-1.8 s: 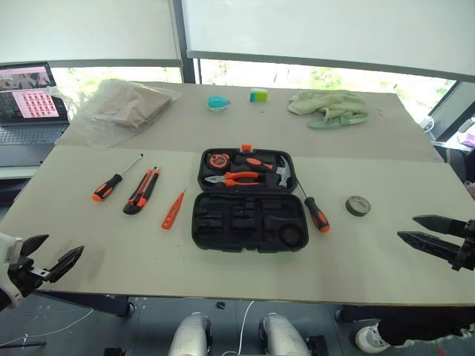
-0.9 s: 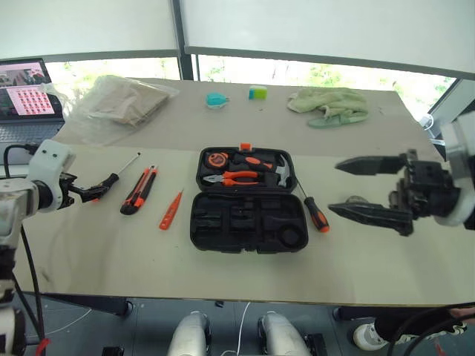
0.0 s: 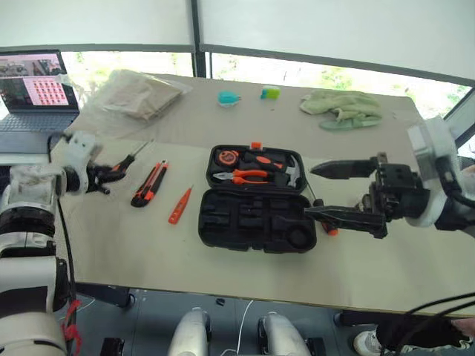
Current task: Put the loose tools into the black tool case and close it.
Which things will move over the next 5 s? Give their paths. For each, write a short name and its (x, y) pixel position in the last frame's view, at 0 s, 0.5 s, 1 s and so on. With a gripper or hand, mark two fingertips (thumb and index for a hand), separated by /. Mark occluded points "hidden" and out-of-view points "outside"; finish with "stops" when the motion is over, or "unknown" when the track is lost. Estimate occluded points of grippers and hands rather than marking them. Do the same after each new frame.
black and orange flathead screwdriver: (127, 162) (243, 173) (244, 182) (245, 191) (246, 197) (246, 197) (246, 198) (245, 198) stops
black and orange Phillips screwdriver: (321, 211) (317, 209) (318, 209) (320, 210) (320, 210) (320, 209) (321, 210) (320, 210) (318, 210) (319, 208) (330, 188)
left gripper: (114, 169)/(125, 175) (220, 171)/(225, 182) (224, 180)/(227, 189) (227, 188)/(228, 196) (237, 194)/(237, 200) (250, 196)/(251, 199) (255, 180)/(255, 191) (256, 158)/(248, 187) (250, 166)/(240, 203) (251, 174)/(245, 209) (242, 180)/(237, 212)
right gripper: (310, 171)/(304, 211) (340, 194)/(327, 225) (343, 193)/(328, 225) (346, 192)/(328, 224) (347, 192)/(328, 224) (347, 194)/(328, 225) (366, 202)/(345, 229) (410, 231)/(383, 249) (379, 227)/(353, 240) (339, 212)/(320, 220) (344, 195)/(328, 201)
human hand: (452, 320)/(457, 329) (444, 317)/(451, 326) (453, 318)/(459, 326) (463, 320)/(467, 327) (456, 321)/(460, 329) (438, 324)/(446, 334) (439, 328)/(453, 337) (440, 327)/(454, 337) (440, 326)/(453, 336) outside (439, 323)/(451, 332)

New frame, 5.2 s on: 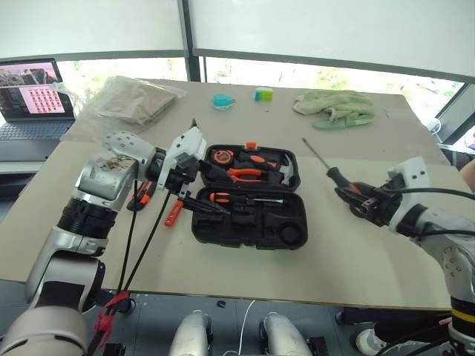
black and orange Phillips screwdriver: (335, 175) (278, 207) (273, 207) (270, 208) stops
orange voltage tester pen: (176, 209) (179, 208) (178, 208) (177, 208) (177, 208) (177, 207) (176, 205) (178, 206) (174, 207) (168, 203) (164, 191)
left gripper: (234, 182)/(230, 213) (223, 188)/(219, 220) (225, 186)/(222, 219) (227, 185)/(224, 219) (227, 185)/(225, 218) (216, 186)/(217, 217) (158, 199)/(175, 222) (131, 212)/(154, 226) (164, 198)/(180, 205) (168, 197)/(177, 201) (162, 185)/(172, 191)
right gripper: (352, 184)/(335, 190) (289, 201)/(288, 216) (284, 192)/(284, 217) (279, 185)/(276, 207) (266, 195)/(265, 207) (263, 197)/(263, 205) (288, 183)/(283, 209) (290, 193)/(287, 232) (283, 197)/(281, 238) (280, 194)/(276, 235) (292, 208)/(286, 251)
human hand: (439, 323)/(451, 332) outside outside outside outside (459, 317)/(462, 324) outside outside (447, 321)/(455, 330) (436, 324)/(450, 334) (434, 321)/(445, 330)

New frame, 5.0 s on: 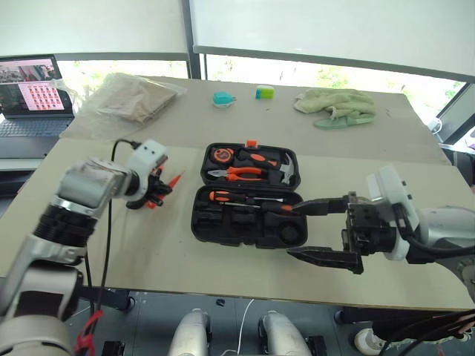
orange voltage tester pen: (164, 191) (229, 195) (229, 209) (228, 210) (226, 211) (228, 211) (228, 212) (226, 213) (223, 212) (224, 212) (229, 212)
left gripper: (162, 185)/(172, 191) (225, 189)/(228, 199) (225, 203)/(226, 212) (227, 196)/(228, 204) (229, 189)/(231, 196) (231, 199)/(232, 203) (232, 205)/(232, 208) (229, 207)/(229, 210) (182, 194)/(192, 210) (124, 197)/(149, 217) (113, 185)/(140, 196)
right gripper: (292, 208)/(286, 251) (298, 219)/(291, 258) (302, 216)/(293, 256) (302, 214)/(292, 253) (302, 211)/(291, 249) (301, 211)/(289, 247) (298, 209)/(286, 242) (287, 205)/(274, 235) (278, 197)/(268, 229) (269, 192)/(263, 227) (264, 193)/(261, 229)

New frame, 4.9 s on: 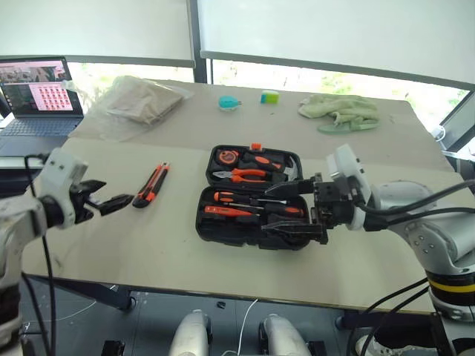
orange and black utility knife: (151, 185) (145, 187) (178, 202) (211, 217) (237, 228) (242, 228) (242, 230) (241, 231) (242, 231) (244, 232) (240, 231)
left gripper: (106, 183)/(134, 196) (142, 191)/(160, 197) (172, 203)/(184, 211) (201, 215)/(208, 226) (226, 225)/(227, 238) (230, 223)/(232, 238) (235, 223)/(234, 232) (236, 224)/(235, 230) (238, 226)/(237, 230) (242, 229)/(240, 232) (249, 192)/(242, 211)
right gripper: (264, 192)/(261, 228) (263, 195)/(258, 232) (278, 202)/(269, 237) (292, 208)/(280, 243) (302, 216)/(289, 251) (299, 217)/(286, 253) (295, 222)/(284, 258) (294, 223)/(284, 258) (295, 220)/(283, 255) (295, 220)/(283, 253) (325, 227)/(309, 256)

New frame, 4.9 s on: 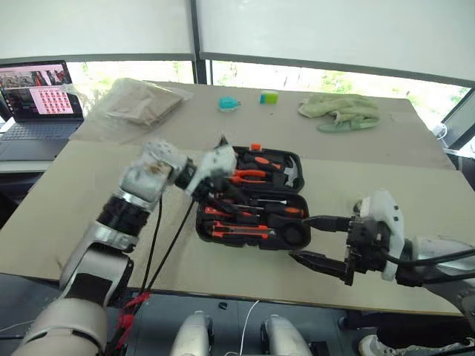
black and orange flathead screwdriver: (243, 199) (246, 200) (246, 199) (246, 199) (245, 199) (245, 199) (246, 199) (247, 200) (247, 200) (246, 201) (244, 211)
black and orange Phillips screwdriver: (272, 209) (275, 210) (275, 210) (274, 210) (273, 210) (273, 210) (274, 210) (275, 210) (275, 210) (275, 211) (274, 223)
orange voltage tester pen: (230, 213) (233, 213) (234, 213) (233, 213) (230, 213) (231, 213) (232, 213) (233, 213) (233, 213) (232, 214) (230, 226)
orange and black utility knife: (239, 231) (242, 231) (242, 231) (241, 231) (240, 231) (240, 231) (241, 232) (242, 232) (242, 232) (242, 233) (240, 246)
roll of black tape: (366, 211) (369, 212) (369, 212) (370, 212) (367, 211) (326, 222) (297, 233) (296, 235) (297, 235) (298, 236) (298, 249)
black tool case: (254, 198) (257, 199) (257, 199) (256, 199) (255, 198) (255, 198) (256, 198) (257, 199) (257, 199) (257, 200) (255, 210)
left gripper: (248, 200)/(240, 214) (253, 162)/(251, 197) (274, 171)/(270, 207) (285, 176)/(280, 213) (278, 178)/(274, 216) (265, 194)/(259, 230) (260, 203)/(252, 236) (246, 203)/(239, 228) (222, 202)/(218, 216) (200, 205)/(200, 210) (200, 200)/(201, 205)
right gripper: (302, 221)/(289, 254) (418, 250)/(386, 265) (394, 215)/(366, 230) (376, 196)/(354, 213) (369, 201)/(354, 215) (327, 221)/(317, 230) (296, 233)/(292, 244) (299, 228)/(297, 238) (307, 220)/(306, 227) (313, 217)/(313, 221) (316, 209)/(313, 214)

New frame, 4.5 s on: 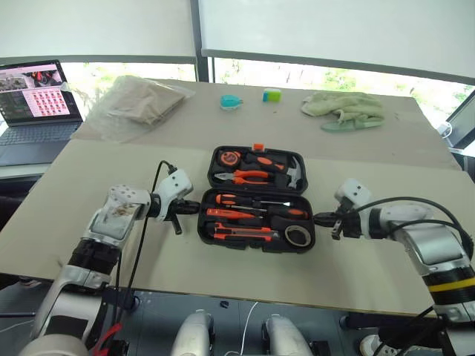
black and orange flathead screwdriver: (246, 201) (244, 211) (242, 221) (240, 229) (241, 228) (242, 227) (245, 223) hidden hidden hidden hidden
black and orange Phillips screwdriver: (275, 211) (274, 223) (274, 234) (273, 243) (274, 241) (275, 239) (278, 234) hidden hidden hidden hidden
orange voltage tester pen: (232, 214) (230, 226) (227, 238) (225, 247) (226, 245) (227, 243) (231, 240) hidden hidden hidden hidden
orange and black utility knife: (242, 233) (240, 246) (237, 259) (235, 269) (237, 267) (238, 266) (242, 260) hidden hidden hidden hidden
roll of black tape: (298, 236) (298, 249) (298, 262) (298, 272) (299, 270) (300, 268) (304, 263) hidden hidden hidden hidden
black tool case: (257, 200) (255, 210) (254, 221) (252, 229) (254, 227) (255, 224) (258, 219) (258, 224) (259, 229) stops
left gripper: (200, 205)/(200, 210) (200, 200)/(201, 205) (200, 196)/(202, 201) (208, 193)/(210, 197) (208, 192)/(209, 197) (208, 191)/(208, 196) (204, 186)/(207, 194) (192, 182)/(203, 196) (180, 179)/(198, 198) (186, 171)/(194, 184) (216, 186)/(217, 192)
right gripper: (313, 217)/(313, 221) (316, 209)/(313, 214) (319, 202)/(313, 207) (315, 197)/(306, 202) (311, 198)/(304, 202) (306, 198)/(301, 202) (316, 195)/(310, 201) (329, 201)/(317, 213) (343, 207)/(325, 225) (331, 280)/(325, 289) (301, 269)/(299, 272)

